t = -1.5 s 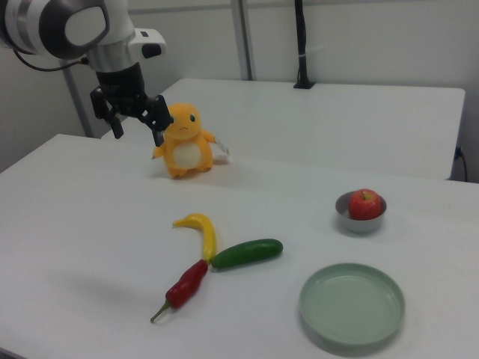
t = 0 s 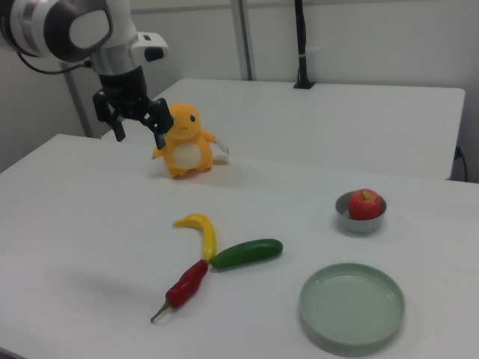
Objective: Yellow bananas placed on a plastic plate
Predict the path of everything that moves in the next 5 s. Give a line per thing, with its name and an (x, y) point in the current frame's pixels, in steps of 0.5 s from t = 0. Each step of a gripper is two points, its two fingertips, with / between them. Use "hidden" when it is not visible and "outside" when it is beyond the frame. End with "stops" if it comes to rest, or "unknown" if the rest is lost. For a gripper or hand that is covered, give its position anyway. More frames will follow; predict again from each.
yellow banana: (205, 230) (205, 230) (205, 230) (205, 230) (205, 230) (204, 229) (204, 227) (205, 206) (211, 187) (249, 192) (308, 231)
gripper: (160, 146)/(123, 139) (189, 164)/(151, 164) (216, 182)/(178, 188) (229, 206)/(193, 211) (226, 222)/(192, 227) (225, 231)/(193, 237) (212, 238)/(203, 240) (212, 227)/(202, 229) (219, 195)/(208, 198) (260, 201)/(248, 203) (319, 231)/(306, 236)

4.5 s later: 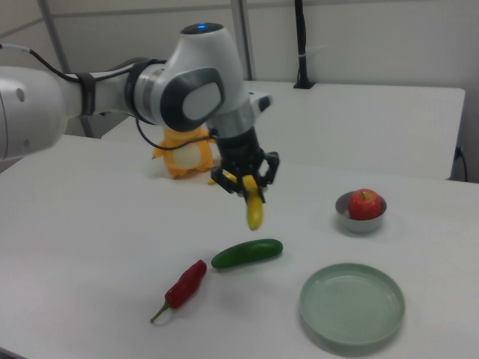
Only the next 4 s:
yellow banana: (248, 191) (307, 230) (341, 260) (357, 283) (366, 295) stops
gripper: (259, 200)/(247, 203) (317, 230)/(305, 235) (356, 275)/(343, 279) (378, 301)/(366, 306) (388, 299)/(360, 309) (403, 277)/(359, 292) (365, 216)/(319, 219) (255, 168)/(214, 157) (160, 142)/(128, 130)

